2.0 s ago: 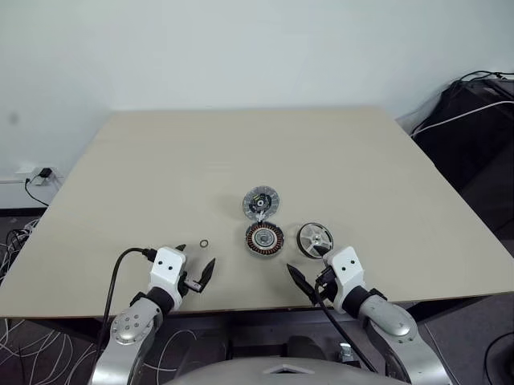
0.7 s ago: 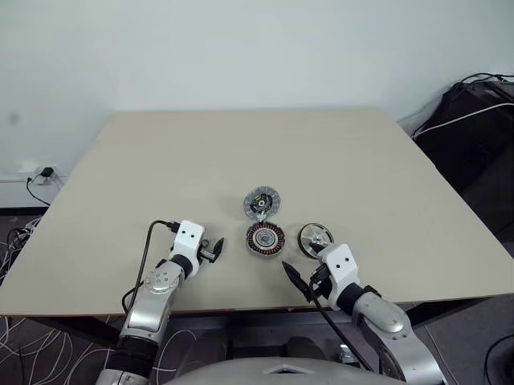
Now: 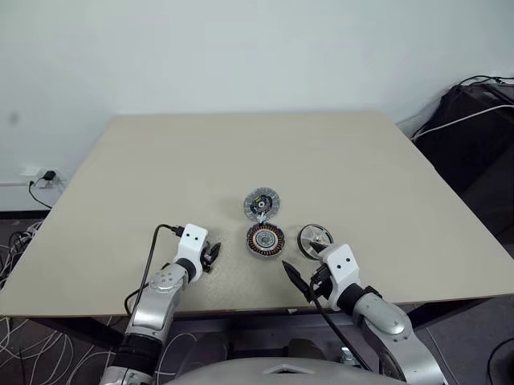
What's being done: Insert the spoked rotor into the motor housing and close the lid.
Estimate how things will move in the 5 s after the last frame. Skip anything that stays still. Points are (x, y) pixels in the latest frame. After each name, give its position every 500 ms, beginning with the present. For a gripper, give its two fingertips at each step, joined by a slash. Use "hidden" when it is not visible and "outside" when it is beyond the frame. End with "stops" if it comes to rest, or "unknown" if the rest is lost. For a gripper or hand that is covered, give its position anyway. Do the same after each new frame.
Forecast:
small dark metal ring: (204, 243) hidden (258, 228) (267, 235) (268, 237) (266, 238) stops
left gripper: (202, 240)/(221, 242) (211, 240)/(219, 243) (255, 224)/(261, 227) (266, 231)/(271, 235) (267, 233)/(273, 237) (261, 227)/(266, 231) (242, 222)/(246, 224) (215, 255)/(218, 256) (218, 255)/(221, 256) stops
right gripper: (282, 260)/(310, 242) (282, 261)/(310, 243) (281, 260)/(309, 242) (281, 259)/(309, 242) (279, 257)/(308, 241) (279, 257)/(308, 240) (274, 251)/(298, 235) (264, 240)/(270, 237) stops

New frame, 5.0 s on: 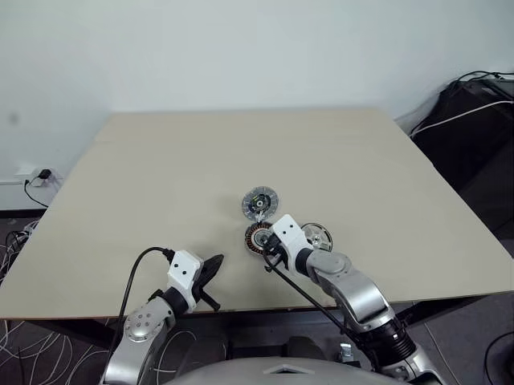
spoked metal rotor: (316, 241) (316, 241) (316, 241) (316, 241) (316, 241) (314, 240) (313, 240) (313, 240) (310, 238) (307, 236) (306, 235)
right gripper: (263, 242)/(267, 239) (262, 239)/(266, 236) (259, 236)/(264, 233) (259, 233)/(263, 230) (267, 231)/(271, 228) (298, 230)/(304, 231) (315, 233)/(320, 231) (311, 235)/(316, 232) (307, 236)/(311, 232) (302, 236)/(306, 232) (304, 241)/(308, 237)

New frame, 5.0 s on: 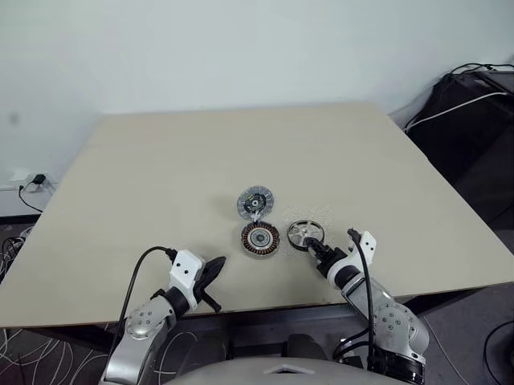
spoked metal rotor: (306, 235) (310, 225) (271, 220) (261, 227) (260, 232) (258, 237) (258, 237) stops
right gripper: (304, 241)/(308, 237) (313, 236)/(316, 231) (275, 231)/(279, 227) (267, 231)/(270, 226) (269, 230)/(272, 225) (271, 229)/(273, 225) (267, 229)/(270, 224) (258, 232)/(262, 228) (257, 237)/(261, 230) (263, 245)/(267, 230) (268, 250)/(271, 230)

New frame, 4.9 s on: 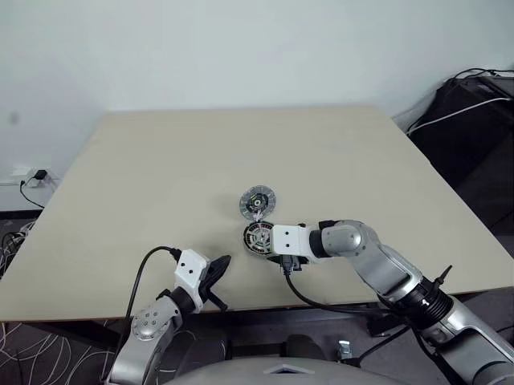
spoked metal rotor: (262, 237) (263, 237) (264, 237) (267, 237) (274, 238) (278, 240) (264, 241) (254, 238) stops
round grey motor lid: (258, 203) (259, 203) (261, 202) (274, 203) (295, 218) (313, 232) (300, 226) (277, 240) (272, 248) stops
motor housing with copper coils: (262, 240) (263, 240) (264, 240) (267, 239) (272, 244) (275, 248) (264, 245) (254, 241) stops
right gripper: (267, 250)/(271, 230) (269, 251)/(272, 229) (270, 252)/(273, 227) (270, 253)/(275, 225) (267, 254)/(276, 227) (263, 254)/(276, 225) (248, 250)/(263, 229) (235, 191)/(239, 184) (288, 180)/(299, 178) (296, 258)/(300, 255) (285, 267)/(288, 264)

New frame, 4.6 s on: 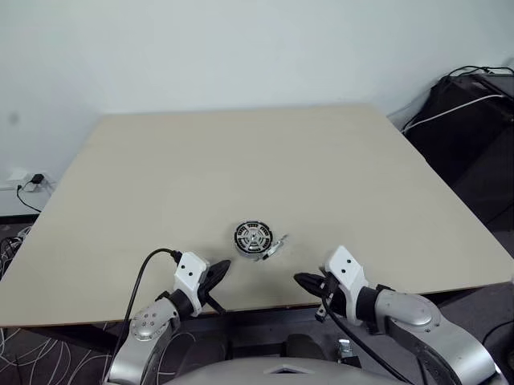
round grey motor lid: (273, 248) (270, 245) (268, 242) (264, 238) (262, 233) (264, 234) (264, 235) (263, 235) (258, 233) (255, 237) (255, 237)
right gripper: (294, 278)/(296, 274) (283, 265)/(286, 262) (273, 252)/(275, 249) (259, 241)/(261, 238) (250, 241)/(252, 238) (245, 246)/(248, 242) (270, 242)/(272, 239) (268, 234)/(271, 231) (257, 235)/(259, 232) (251, 234)/(255, 231) (249, 230)/(253, 229)

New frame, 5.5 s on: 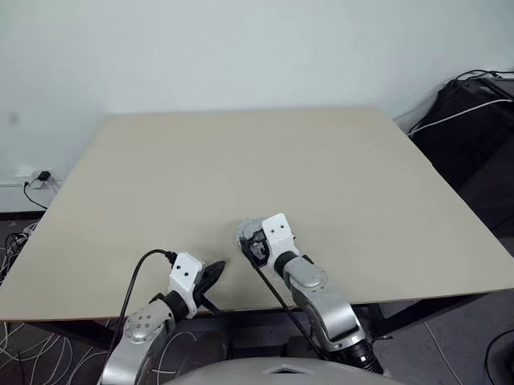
left gripper: (222, 261)/(226, 262) (222, 260)/(225, 262) (220, 261)/(223, 264) (220, 260)/(224, 262) (221, 259)/(224, 261) (222, 258)/(225, 260) (222, 258)/(225, 260) (222, 257)/(225, 260) (222, 257)/(225, 259) (218, 241)/(222, 243) (218, 225)/(222, 228)

